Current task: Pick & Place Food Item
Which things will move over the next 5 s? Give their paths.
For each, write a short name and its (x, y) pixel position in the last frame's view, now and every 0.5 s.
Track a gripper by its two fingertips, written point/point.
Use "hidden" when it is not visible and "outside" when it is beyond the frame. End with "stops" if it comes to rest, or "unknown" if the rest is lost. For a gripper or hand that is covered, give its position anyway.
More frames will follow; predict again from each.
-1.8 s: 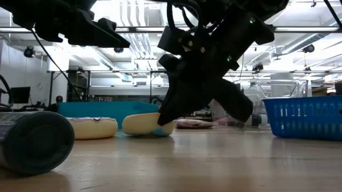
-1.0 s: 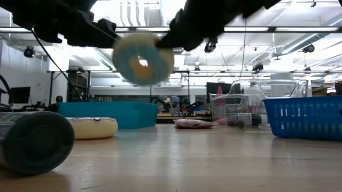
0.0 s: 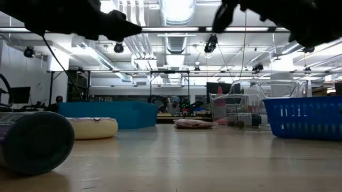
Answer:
blue frosted donut: hidden (201, 5) (201, 0) (203, 2) (203, 1) (201, 10) (200, 32) (208, 25) (219, 34) (224, 46) (229, 51)
robot's left gripper: (142, 31)/(129, 27) (147, 30)/(135, 27) (171, 14)/(159, 2) (195, 3)/outside (200, 0)/outside (197, 13)/(197, 12) (192, 37)/(192, 36) (204, 19)/(204, 19) (212, 36)/(212, 35) (219, 47)/(219, 46) (226, 48)/(226, 47)
robot's right gripper: outside outside outside outside outside (215, 8)/(214, 10) (224, 23)/(221, 24) (251, 33)/(244, 27) (246, 57)/(243, 43) (260, 58)/(257, 42) (256, 60)/(253, 44)

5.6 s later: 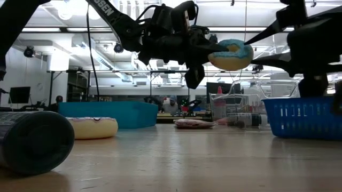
blue frosted donut: (231, 55) (231, 51) (237, 38) (236, 37) (233, 35) (228, 22) (226, 17) (226, 18) (230, 23) (233, 34) (256, 52)
robot's left gripper: (228, 52)/(228, 51) (229, 46)/(228, 45) (232, 37)/(232, 36) (232, 37)/(232, 36) (232, 37)/(232, 36) (226, 17)/(221, 8) (226, 7)/outside (222, 32)/(210, 14) (200, 9)/outside outside (147, 21)/(132, 4)
robot's right gripper: (249, 62)/(245, 46) (250, 60)/(246, 44) (249, 50)/(244, 27) (245, 48)/(239, 27) (241, 42)/(241, 41) (234, 24)/(234, 24) (234, 23)/(234, 23) (234, 25)/(234, 25) (236, 30)/(236, 30) (236, 30)/(236, 30) (252, 47)/(252, 47)

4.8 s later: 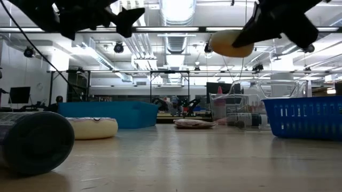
blue frosted donut: (231, 44) (293, 65) (303, 80) (313, 96) (315, 104) stops
robot's left gripper: (145, 10)/outside (153, 26)/(140, 9) (156, 21)/(143, 5) (156, 20)/(144, 4) (156, 20)/(144, 4) (155, 26)/(143, 10) (158, 54)/(152, 44) (175, 69)/(170, 63) (160, 45)/(149, 38) (119, 43)/(104, 35) (110, 44)/(94, 34)
robot's right gripper: (235, 44)/(235, 44) (296, 63)/(296, 63) (318, 101)/(317, 101) (331, 98)/(322, 97) outside/(319, 92) (304, 58)/(284, 60) (257, 49)/(249, 43) (225, 20)/(218, 18) outside outside outside/(263, 7)

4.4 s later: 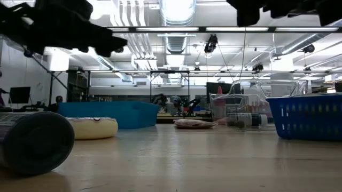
robot's left gripper: (128, 43)/(114, 34) (110, 43)/(94, 33) (111, 45)/(95, 35) (113, 47)/(100, 38) (143, 58)/(135, 52) (177, 86)/(174, 87) (184, 101)/(185, 109) (188, 114)/(187, 128) (193, 117)/(194, 133) (191, 125)/(192, 131) (189, 120)/(189, 120)
robot's right gripper: outside outside/(258, 1) outside/(268, 9) outside/(268, 9) outside/(266, 11) outside/(266, 11) (281, 5)/(265, 15) (279, 7)/(263, 17) (277, 10)/(262, 19) stops

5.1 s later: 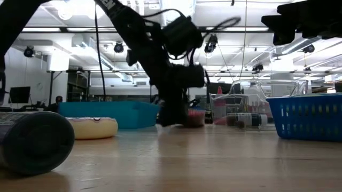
red snack packet: (189, 118) (184, 99) (175, 78) (154, 66) (130, 72) (108, 81) (105, 93) (115, 102) hidden hidden hidden
robot's left gripper: (187, 111)/(187, 111) (183, 75)/(183, 75) (174, 53)/(174, 53) (153, 41)/(153, 41) (131, 50)/(131, 50) (112, 63)/(112, 63) (104, 76)/(104, 76) (126, 90)/(126, 90) (131, 97)/(131, 97) (139, 97)/(139, 97) (149, 89)/(149, 90)

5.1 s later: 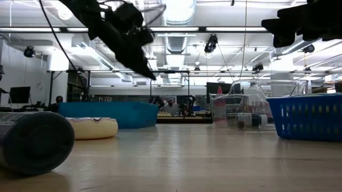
robot's left gripper: (155, 81)/(154, 80) (142, 47)/(135, 41) (119, 43)/(107, 35) (117, 46)/(104, 38) (119, 48)/(108, 41) (118, 50)/(108, 42) (118, 49)/(108, 42) (119, 49)/(110, 43) (119, 49)/(110, 43) (119, 48)/(110, 41) (119, 46)/(110, 39)
robot's right gripper: (277, 14)/(262, 23) (274, 22)/(260, 30) (265, 23)/(252, 31) (247, 27)/(235, 33) (213, 48)/(204, 49) (183, 88)/(180, 79) (163, 106)/(153, 88) (125, 123)/(118, 99) (109, 111)/(105, 87) (97, 108)/(95, 86) (90, 139)/(87, 111)

